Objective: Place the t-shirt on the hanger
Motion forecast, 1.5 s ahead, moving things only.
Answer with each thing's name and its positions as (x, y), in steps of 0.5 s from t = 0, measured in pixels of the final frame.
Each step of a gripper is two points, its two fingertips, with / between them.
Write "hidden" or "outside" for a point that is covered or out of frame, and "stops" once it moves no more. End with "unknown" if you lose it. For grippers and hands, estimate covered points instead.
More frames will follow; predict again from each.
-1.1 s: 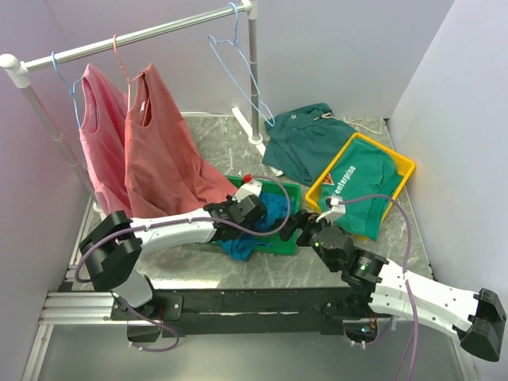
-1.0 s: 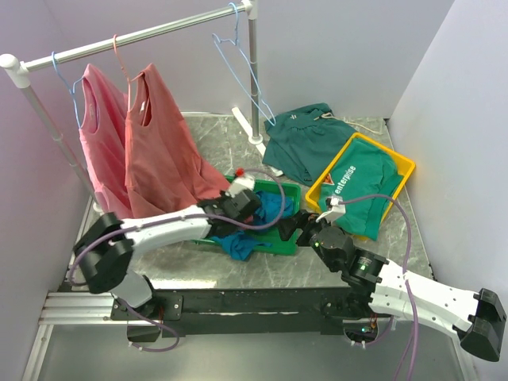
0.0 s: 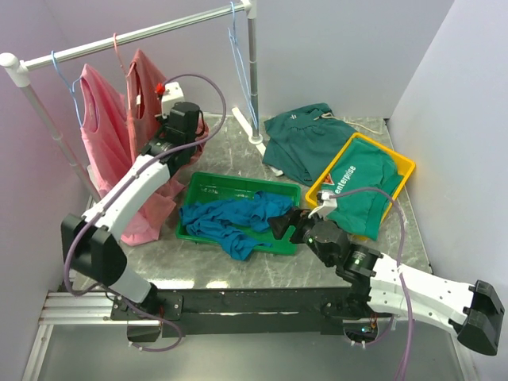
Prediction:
salmon red tank top: (159, 135) (160, 141) (160, 146) (161, 151)
robot's left gripper: (174, 128)/(174, 128) (179, 171)/(203, 166) (205, 188)/(228, 185) (224, 214)/(245, 215)
robot's right gripper: (269, 218)/(291, 219) (258, 222)/(281, 221) stops

